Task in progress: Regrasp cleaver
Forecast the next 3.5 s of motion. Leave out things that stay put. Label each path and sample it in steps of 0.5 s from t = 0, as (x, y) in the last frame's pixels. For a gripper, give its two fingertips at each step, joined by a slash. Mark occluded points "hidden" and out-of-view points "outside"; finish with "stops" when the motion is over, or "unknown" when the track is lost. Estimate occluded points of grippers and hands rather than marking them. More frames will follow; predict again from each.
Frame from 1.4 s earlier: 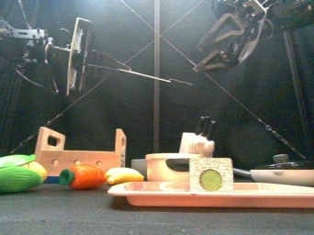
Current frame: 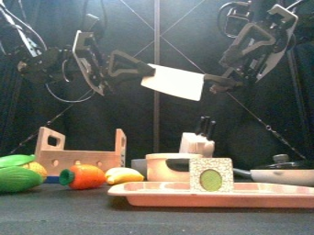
white cleaver with black handle: (178, 82) (178, 80) (178, 80) (180, 80) (185, 86) (185, 88) (187, 88) (192, 88)
robot's left gripper: (155, 69)/(154, 64) (155, 68)/(154, 64) (155, 68)/(154, 63) (155, 74)/(153, 68) (157, 82)/(156, 77) (158, 81)/(157, 76) (159, 80)/(158, 75) (164, 81)/(162, 76)
robot's right gripper: (227, 61)/(216, 86) (224, 63)/(215, 87) (221, 72)/(218, 82) (222, 68)/(220, 77) (224, 74)/(221, 81) (222, 76)/(219, 83) (228, 82)/(226, 89) (239, 77)/(238, 85)

